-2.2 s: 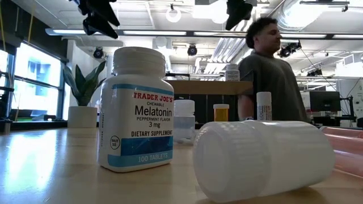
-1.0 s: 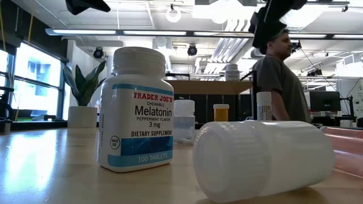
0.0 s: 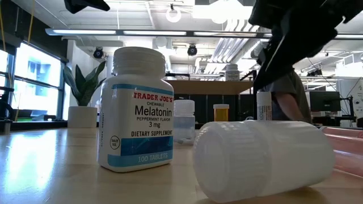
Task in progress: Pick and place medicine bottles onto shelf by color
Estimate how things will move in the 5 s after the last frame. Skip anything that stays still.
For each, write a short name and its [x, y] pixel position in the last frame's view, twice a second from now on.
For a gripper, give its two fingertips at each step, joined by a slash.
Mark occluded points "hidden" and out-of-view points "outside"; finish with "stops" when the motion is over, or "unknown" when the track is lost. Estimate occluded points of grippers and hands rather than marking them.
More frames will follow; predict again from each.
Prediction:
slim white medicine tube: [264, 118] [264, 118] [264, 118] [266, 118] [269, 113] [270, 102] [269, 80] [257, 45] [240, 19] [225, 16] [226, 29]
robot's left gripper: [109, 10]/outside [109, 10]/outside [111, 14]/outside [113, 25]/[114, 10] [113, 26]/[114, 12] [113, 26]/[114, 12] [114, 26]/[114, 12] [114, 26]/[115, 12] [116, 26]/[117, 14] [123, 35]/[125, 28] [135, 32]/[140, 26]
robot's right gripper: [267, 76]/[255, 88] [264, 94]/[254, 105] [263, 102]/[255, 111] [261, 105]/[259, 108] [265, 105]/[262, 109] [265, 98]/[263, 103] [263, 64]/[262, 70] [258, 30]/[256, 37] [238, 6]/[237, 12] [222, 7]/[223, 11] [222, 19]/[224, 22]

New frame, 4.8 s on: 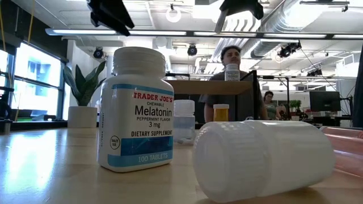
slim white medicine tube: [221, 20] [232, 43] [230, 65] [232, 74] stops
robot's left gripper: [130, 35]/[133, 29] [140, 28]/[144, 23] [140, 29]/[144, 24] [140, 29]/[144, 24] [140, 29]/[144, 23] [142, 27]/[144, 19] [149, 0]/outside outside outside [157, 19]/outside [159, 61]/[131, 36]
robot's right gripper: [220, 12]/[222, 15] [230, 37]/[232, 39] [227, 60]/[230, 61] [229, 69]/[231, 69] [229, 69]/[235, 71] [228, 58]/[236, 62] [223, 35]/[230, 42] [222, 15]/[227, 26] [222, 5]/[227, 17] stops

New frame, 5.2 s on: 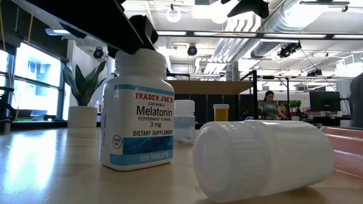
white melatonin bottle: [137, 111] [134, 108] [152, 76] [174, 38] [170, 29] [159, 35] [154, 45] [154, 64] [154, 68] stops
robot's left gripper: [159, 79]/[131, 59] [157, 92]/[137, 80] [179, 63]/[168, 43] [192, 23]/[189, 7] [175, 21]/[174, 16] [163, 28]/[162, 27] [160, 36]/[158, 34] [160, 56]/[158, 54] [160, 61]/[158, 60] [159, 63]/[158, 61] [160, 60]/[159, 58]
robot's right gripper: [222, 4]/[227, 16] [223, 4]/[227, 17] [223, 5]/[228, 17] [222, 7]/[228, 18] [221, 8]/[227, 18] [221, 9]/[228, 20] [221, 11]/[228, 21] [221, 18]/[229, 26] stops

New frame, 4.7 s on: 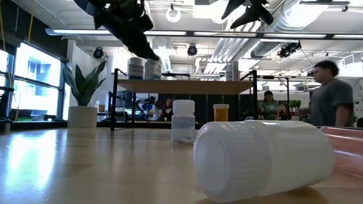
orange pill bottle with white cap: [221, 120] [221, 120] [221, 120] [221, 120] [221, 120] [221, 120] [221, 120] [221, 120] [223, 115] [218, 89] [208, 51]
robot's left gripper: [159, 61]/[158, 59] [162, 55]/[161, 53] [158, 46]/[157, 41] [149, 43]/[144, 33] [140, 41]/[135, 27] [122, 36]/[116, 21] [100, 22]/[91, 2] [98, 23]/[90, 3] [98, 28]/[92, 12] [119, 41]/[117, 34] [135, 51]/[136, 50]
robot's right gripper: [222, 20]/[230, 28] [222, 20]/[230, 28] [222, 16]/[229, 27] [228, 23]/[234, 35] [233, 33]/[235, 47] [234, 63]/[230, 74] [221, 91]/[217, 96] [220, 110]/[217, 111] [221, 110]/[220, 111] [215, 75]/[215, 79] [208, 38]/[210, 44]

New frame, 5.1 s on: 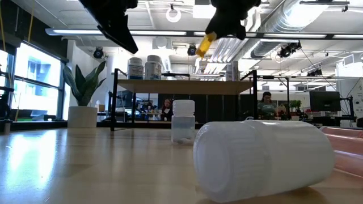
orange pill bottle with white cap: [206, 44] [214, 42] [223, 53] [230, 64] [236, 70] [239, 71] [229, 65] [219, 59] [223, 68] [226, 74] [226, 74]
robot's left gripper: [135, 53]/[137, 52] [135, 56]/[136, 57] [137, 55]/[139, 55] [141, 51]/[144, 51] stops
robot's right gripper: [207, 34]/[209, 40] [215, 35]/[218, 38] [222, 46]/[225, 48] [228, 58]/[231, 60] [235, 65]/[238, 66] [236, 66]/[239, 67] [225, 55]/[228, 56] [216, 49]/[219, 51] [221, 63]/[224, 65] [223, 70]/[227, 71] [222, 69]/[227, 71]

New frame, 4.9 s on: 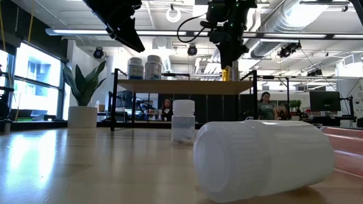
robot's left gripper: [141, 51]/[143, 51] [141, 51]/[143, 51] [141, 51]/[143, 51] [141, 51]/[143, 51] [141, 51]/[143, 51] [141, 48]/[145, 44] [137, 37]/[140, 25] [127, 26]/[128, 6] [121, 22]/outside stops
robot's right gripper: [223, 69]/[227, 71] [221, 60]/[227, 63] [224, 35]/[229, 40] [244, 27]/[247, 31] [269, 33]/[272, 36] [311, 26]/[310, 36] outside outside outside outside outside

